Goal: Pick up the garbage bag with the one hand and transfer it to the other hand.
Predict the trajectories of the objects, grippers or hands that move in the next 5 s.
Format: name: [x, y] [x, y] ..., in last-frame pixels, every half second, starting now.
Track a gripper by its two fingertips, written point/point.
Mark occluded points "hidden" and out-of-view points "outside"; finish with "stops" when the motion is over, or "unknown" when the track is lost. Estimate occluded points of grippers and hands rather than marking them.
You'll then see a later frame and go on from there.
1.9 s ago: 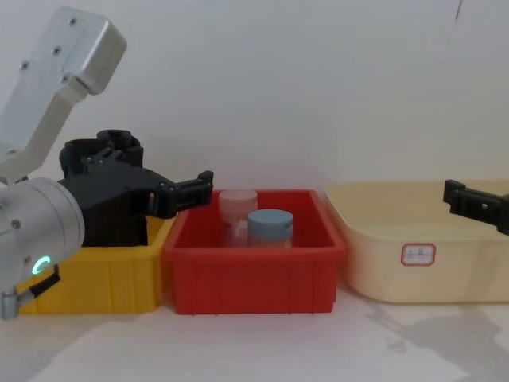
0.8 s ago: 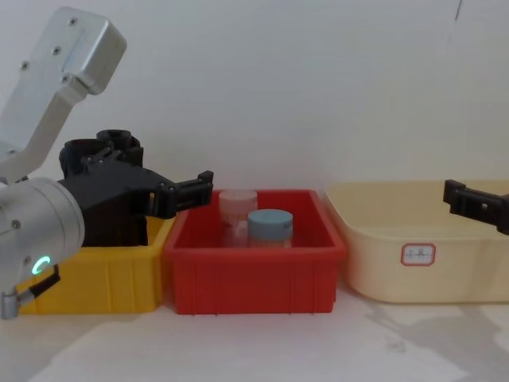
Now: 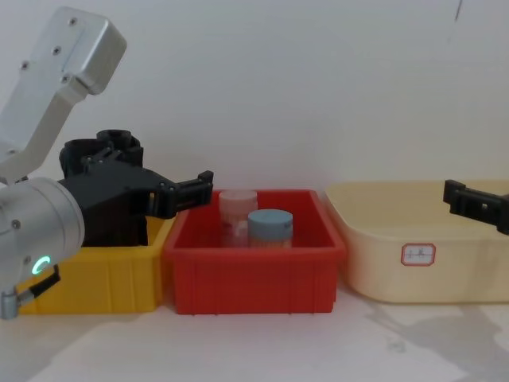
black garbage bag roll: [95, 215] [95, 215] [95, 215] [95, 215] [95, 215] [95, 215] [99, 214] [102, 214] [115, 186] [144, 130] [202, 62]
robot's left gripper: [147, 152]/[213, 178] [147, 152]/[213, 178] [110, 158]/[178, 178] [68, 160]/[135, 175] [61, 167]/[127, 180] [72, 173]/[134, 186] [89, 166]/[148, 181] [107, 167]/[143, 175] [117, 160]/[144, 167] [153, 87]/[176, 92] [214, 7]/[237, 9]

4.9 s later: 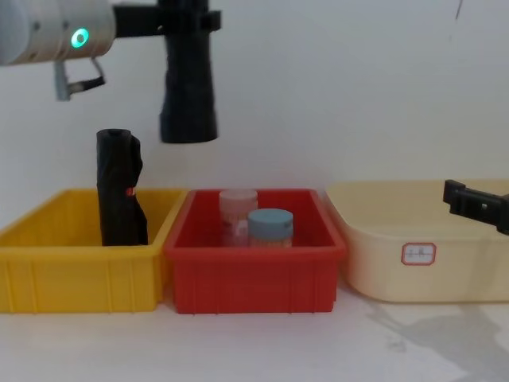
black garbage bag roll: [187, 60] [262, 67] [303, 77] [309, 78] [315, 80] [319, 80] [319, 80] [317, 80] [314, 81] [320, 85] [338, 96]
robot's left gripper: [200, 13]/[223, 16] [273, 18]/[296, 17] [315, 30]/[338, 29] [328, 33]/[351, 31] [331, 34]/[354, 32] [332, 34]/[356, 32] [333, 34]/[356, 32] [332, 34]/[356, 32] [333, 34]/[356, 32] [332, 34]/[359, 32] [318, 33]/[372, 29]
robot's right gripper: [446, 181]/outside [446, 181]/outside [439, 176]/outside [377, 154]/[442, 141] [327, 128]/[387, 115] [301, 124]/[359, 109] [284, 121]/[340, 106] [270, 129]/[321, 116] [274, 128]/[303, 121] [273, 127]/[301, 120] [294, 117]/[322, 113]

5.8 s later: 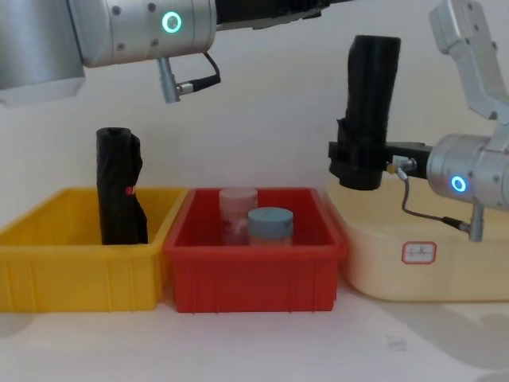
black garbage bag roll: [366, 112] [415, 127] [450, 202] stops
robot's left gripper: [323, 1]/outside [292, 0]/outside [234, 17]/[296, 13] [179, 41]/[241, 44] [128, 65]/[192, 72] [108, 73]/[173, 82] [102, 75]/[167, 84] stops
robot's right gripper: [332, 144]/[360, 142] [383, 156]/[411, 153] [418, 166]/[460, 159] [423, 169]/[478, 159] [423, 162]/[478, 152] [425, 124]/[483, 109] [403, 133]/[458, 114] [345, 188]/[394, 167] [302, 238]/[349, 211] [279, 222]/[328, 193] [272, 199]/[322, 169]

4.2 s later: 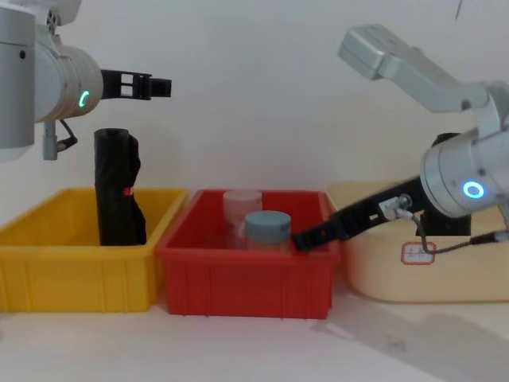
jar with blue lid: [267, 252] [267, 252] [267, 252] [267, 252] [268, 252] [270, 251] [272, 247] [267, 227] [297, 187] [339, 197] [382, 221]
robot's right gripper: [292, 239]/[340, 212] [275, 207]/[325, 177] [268, 209]/[317, 179] [254, 226]/[302, 196] [248, 238]/[295, 207] [248, 248]/[294, 217] [251, 240]/[284, 220] [247, 219]/[280, 206] [276, 169]/[312, 165] [356, 134]/[392, 136] [415, 135]/[460, 141]

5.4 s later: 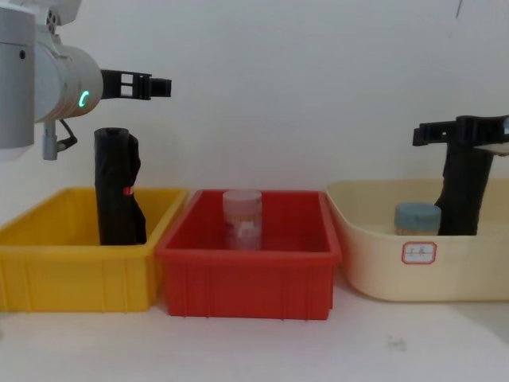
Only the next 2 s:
black garbage bag roll: [460, 202] [452, 202] stops
robot's left gripper: [100, 76]/[165, 85] [104, 76]/[169, 85] [138, 80]/[199, 88] [174, 85]/[231, 93] [186, 88]/[242, 96]
robot's right gripper: [416, 133]/[470, 140] [395, 127]/[451, 128] [352, 140]/[411, 136] [334, 147]/[393, 141] [329, 148]/[388, 142]

